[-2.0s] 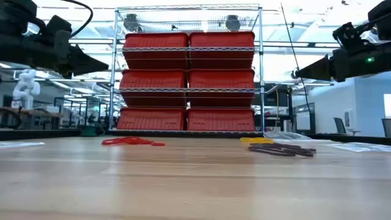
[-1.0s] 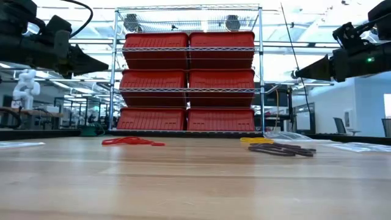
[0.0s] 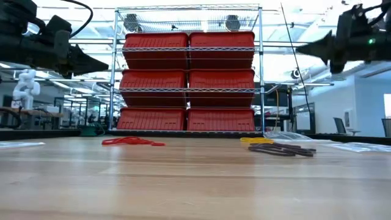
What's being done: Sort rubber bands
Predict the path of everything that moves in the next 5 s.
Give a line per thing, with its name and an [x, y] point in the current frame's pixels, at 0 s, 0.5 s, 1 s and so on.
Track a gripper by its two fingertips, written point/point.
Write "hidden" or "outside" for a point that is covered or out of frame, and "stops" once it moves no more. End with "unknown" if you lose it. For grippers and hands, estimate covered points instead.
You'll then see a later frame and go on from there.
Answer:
clear zip bag with white label: [296, 138] [296, 138] [296, 138] [296, 138] [295, 138] [290, 130] [279, 111] [253, 93] [221, 97] [188, 98] [176, 114]
robot's left gripper: [108, 70]/[108, 70] [108, 70]/[108, 70] [108, 70]/[108, 70] [108, 70]/[108, 70] [108, 70]/[108, 70] [108, 70]/[108, 70] [108, 70]/[108, 70] [109, 60]/[109, 59] [110, 42]/[109, 39] [124, 59]/[118, 49] [152, 65]/[150, 59]
robot's right gripper: [294, 50]/[294, 50] [293, 86]/[293, 86] [292, 114]/[293, 114] [307, 144]/[306, 138] [299, 145]/[298, 141] [283, 133]/[283, 133] [271, 80]/[271, 80] [250, 53]/[250, 53] [203, 62]/[203, 62] [173, 60]/[173, 60] [170, 55]/[170, 55]

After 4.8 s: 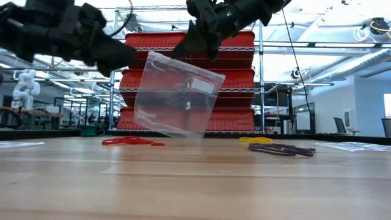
clear zip bag with white label: [178, 97] [172, 140] [172, 140] [172, 140] [174, 139] [180, 124] [188, 101] [187, 90] stops
robot's left gripper: [140, 61]/[137, 53] [157, 79]/[156, 74] [145, 76]/[144, 73] [145, 60]/[145, 59] [145, 58]/[145, 58] [147, 53]/[146, 52] [145, 40]/[143, 36] [162, 42]/[158, 35] [167, 49]/[163, 45] [162, 49]/[161, 47] [162, 49]/[162, 49]
robot's right gripper: [171, 56]/[171, 56] [171, 56]/[171, 56] [179, 104]/[179, 104] [161, 141]/[161, 137] [161, 145]/[162, 144] [157, 104]/[157, 104] [180, 59]/[180, 59] [179, 45]/[179, 45] [181, 47]/[181, 47] [181, 44]/[181, 44] [182, 42]/[182, 42]

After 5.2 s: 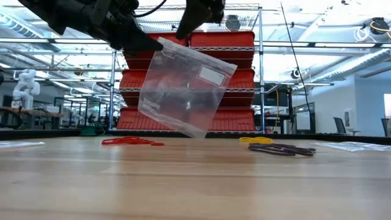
robot's right gripper: [177, 37]/[179, 38] [167, 36]/[171, 40] [168, 46]/[170, 48] [169, 48]/[170, 48] [177, 54]/[178, 54] [190, 60]/[190, 60] [205, 66]/[205, 66] [214, 68]/[214, 68] [220, 69]/[220, 69] [227, 71]/[228, 71] [229, 65]/[231, 66]

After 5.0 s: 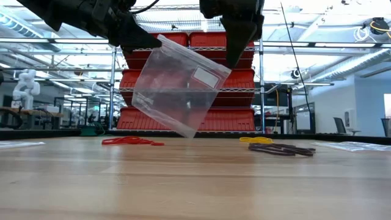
clear zip bag with white label: [180, 86] [180, 85] [181, 85] [170, 86] [173, 86] [175, 86] [170, 86] [164, 87] [161, 85] [173, 85] [179, 88]
robot's left gripper: [160, 45]/[160, 45] [161, 44]/[161, 44] [161, 44]/[161, 44] [161, 44]/[161, 44] [160, 45]/[160, 45] [160, 45]/[160, 45] [160, 45]/[160, 45] [159, 46]/[159, 46] [158, 42]/[158, 42] [158, 42]/[158, 42] [172, 49]/[172, 49]
robot's right gripper: [229, 67]/[231, 68] [200, 34]/[202, 36] [187, 41]/[187, 41] [184, 58]/[184, 58] [182, 52]/[182, 52] [182, 54]/[182, 54] [177, 66]/[177, 66] [169, 73]/[169, 73] [174, 73]/[174, 73] [176, 69]/[176, 69] [177, 66]/[177, 66]

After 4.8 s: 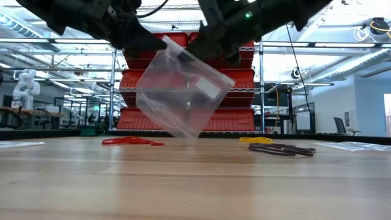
clear zip bag with white label: [182, 87] [173, 90] [164, 83] [173, 84] [169, 84] [169, 84] [171, 84] [189, 82] [193, 84] [193, 69] [195, 78]
robot's left gripper: [166, 48]/[166, 48] [178, 51]/[178, 51] [180, 42]/[180, 42] [180, 43]/[180, 43] [180, 44]/[180, 44] [180, 44]/[180, 44] [180, 44]/[180, 44] [180, 44]/[180, 44] [180, 44]/[180, 44] [180, 44]/[180, 44] [178, 47]/[178, 47]
robot's right gripper: [179, 60]/[179, 60] [178, 76]/[182, 77] [167, 75]/[172, 78] [181, 62]/[185, 64] [169, 64]/[172, 67] [163, 61]/[171, 69] [167, 65]/[175, 73] [182, 43]/[188, 53] [189, 49]/[195, 58] [190, 35]/[195, 45] [216, 66]/[222, 68]

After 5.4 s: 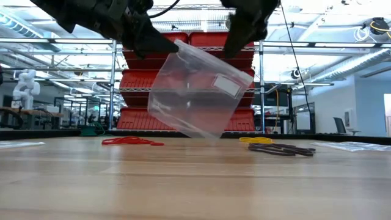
clear zip bag with white label: [198, 90] [189, 88] [185, 87] stops
bunch of dark purple rubber bands: [274, 150] [274, 150] [274, 150] [274, 150] [272, 149] [240, 105] [207, 42] [204, 25] [211, 39] [202, 62] [200, 62]
robot's left gripper: [177, 50]/[177, 50] [170, 48]/[170, 48] [167, 46]/[167, 46] stops
robot's right gripper: [224, 54]/[229, 57] [262, 106]/[263, 108] [252, 117]/[253, 120] [251, 145]/[252, 144] [256, 150]/[257, 151] [228, 107]/[228, 107] [202, 10]/[202, 10] [210, 19]/[210, 19] [207, 21]/[207, 21] [197, 44]/[197, 44] [192, 48]/[192, 48]

